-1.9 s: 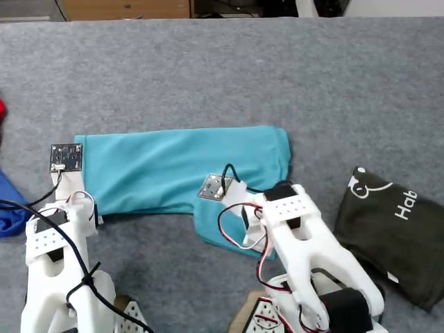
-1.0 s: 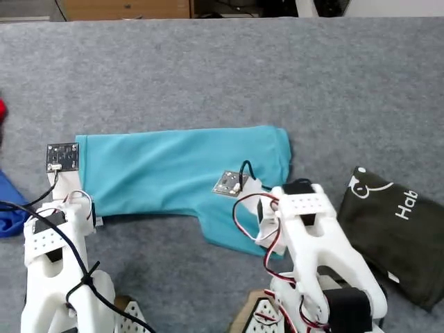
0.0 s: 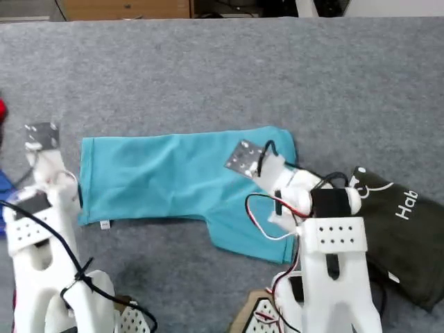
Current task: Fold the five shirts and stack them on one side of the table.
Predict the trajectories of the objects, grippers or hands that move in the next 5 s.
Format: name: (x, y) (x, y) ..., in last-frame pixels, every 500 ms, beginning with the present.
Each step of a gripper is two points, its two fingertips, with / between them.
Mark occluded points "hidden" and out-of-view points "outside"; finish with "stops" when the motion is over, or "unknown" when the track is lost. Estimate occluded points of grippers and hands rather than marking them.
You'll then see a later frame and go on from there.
left gripper: (78, 201)/(71, 203) (91, 172)/(83, 174) (97, 151)/(89, 153) (93, 143)/(87, 145) (93, 142)/(85, 144) (83, 189)/(76, 190) (76, 216)/(71, 219) stops
right gripper: (275, 214)/(279, 216) (269, 174)/(274, 176) (269, 148)/(274, 151) (272, 149)/(276, 152) (256, 175)/(261, 178) (246, 221)/(249, 226) (236, 247)/(238, 254) (230, 244)/(231, 252) (228, 242)/(229, 249) (231, 239)/(233, 244) (231, 211)/(233, 216)

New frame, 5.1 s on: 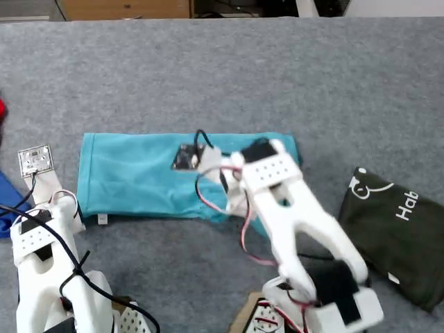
turquoise shirt: (193, 179) (187, 172) (184, 169) (185, 170) (185, 170) (185, 170) (185, 170) (183, 169) (174, 167) (179, 165) (209, 167)
left gripper: (76, 216)/(71, 219) (76, 216)/(71, 219) (76, 216)/(71, 219) (76, 216)/(71, 219) (80, 200)/(69, 203) (93, 179)/(70, 185) (100, 189)/(79, 194) (97, 187)/(83, 191) (83, 166)/(75, 169) (108, 148)/(104, 150) (207, 151)/(202, 148)
right gripper: (230, 205)/(232, 209) (228, 176)/(230, 180) (226, 159)/(229, 164) (235, 168)/(239, 174) (258, 168)/(263, 173) (275, 153)/(284, 153) (280, 164)/(291, 162) (282, 164)/(294, 162) (291, 164)/(305, 163) (303, 163)/(317, 163) (311, 161)/(326, 162)

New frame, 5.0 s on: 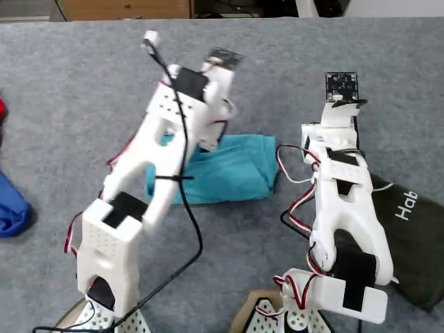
turquoise shirt: (209, 167) (218, 167) (221, 168) stops
left gripper: (207, 151)/(202, 148) (244, 173)/(239, 170) (257, 173)/(252, 171) (240, 149)/(231, 146) (200, 117)/(189, 116) (113, 119)/(101, 122) (74, 155)/(63, 160) (87, 163)/(78, 167) (104, 166)/(96, 169) (127, 161)/(119, 164) (146, 153)/(138, 155)
right gripper: (311, 161)/(326, 162) (311, 161)/(326, 162) (311, 161)/(326, 162) (314, 161)/(329, 162) (313, 157)/(328, 157) (248, 141)/(257, 141) (200, 151)/(204, 155) (232, 138)/(236, 140) (251, 127)/(255, 129) (251, 125)/(255, 127) (253, 130)/(257, 132)

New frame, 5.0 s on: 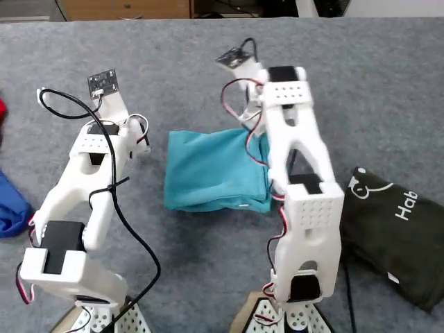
left gripper: (146, 153)/(138, 155) (167, 145)/(160, 147) (188, 137)/(181, 139) (189, 140)/(183, 142) (190, 136)/(184, 137) (185, 122)/(178, 123) (185, 131)/(178, 131) (185, 136)/(178, 137) (185, 137)/(178, 139) (180, 129)/(172, 129) (171, 156)/(160, 157)
right gripper: (253, 130)/(257, 132) (258, 121)/(262, 123) (264, 113)/(268, 115) (259, 129)/(264, 131) (275, 126)/(280, 128) (282, 116)/(286, 118) (268, 155)/(272, 157) (256, 181)/(260, 184) (263, 191)/(267, 194) (264, 151)/(269, 153) (257, 125)/(262, 127)

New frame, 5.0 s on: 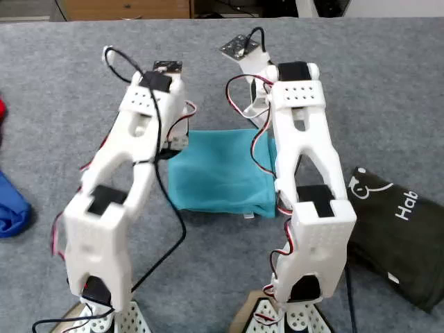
turquoise shirt: (223, 172) (223, 172) (223, 173) (223, 173) (223, 173) (223, 173) (223, 173) (225, 172) (232, 167) stops
left gripper: (171, 156)/(160, 157) (175, 172)/(166, 172) (180, 188)/(172, 187) (183, 196)/(175, 195) (179, 207)/(170, 205) (178, 215)/(167, 213) (180, 217)/(168, 215) (180, 217)/(171, 215) (178, 206)/(168, 205) (173, 162)/(159, 161) (183, 152)/(168, 152)
right gripper: (257, 125)/(262, 127) (262, 133)/(266, 135) (267, 140)/(271, 142) (269, 143)/(273, 145) (263, 135)/(268, 137) (258, 133)/(263, 135) (251, 140)/(256, 142) (253, 148)/(258, 151) (262, 141)/(267, 143) (266, 138)/(272, 140) (266, 159)/(272, 160)

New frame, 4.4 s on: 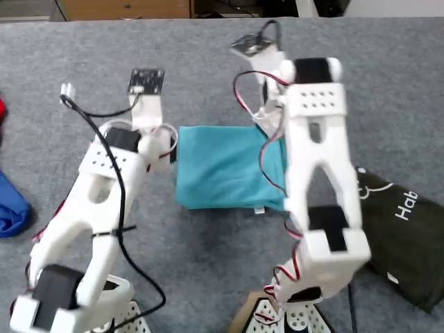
left gripper: (171, 164)/(157, 163) (181, 154)/(166, 154) (191, 145)/(175, 144) (193, 142)/(180, 142) (192, 144)/(178, 143) (194, 143)/(179, 142) (195, 140)/(180, 139) (196, 139)/(180, 139) (196, 139)/(180, 139) (190, 139)/(180, 138) (186, 137)/(181, 137)
right gripper: (266, 134)/(272, 136) (266, 154)/(272, 156) (266, 175)/(271, 175) (266, 187)/(271, 187) (275, 185)/(282, 185) (266, 187)/(276, 187) (259, 185)/(267, 191) (256, 184)/(264, 193) (253, 186)/(261, 195) stops

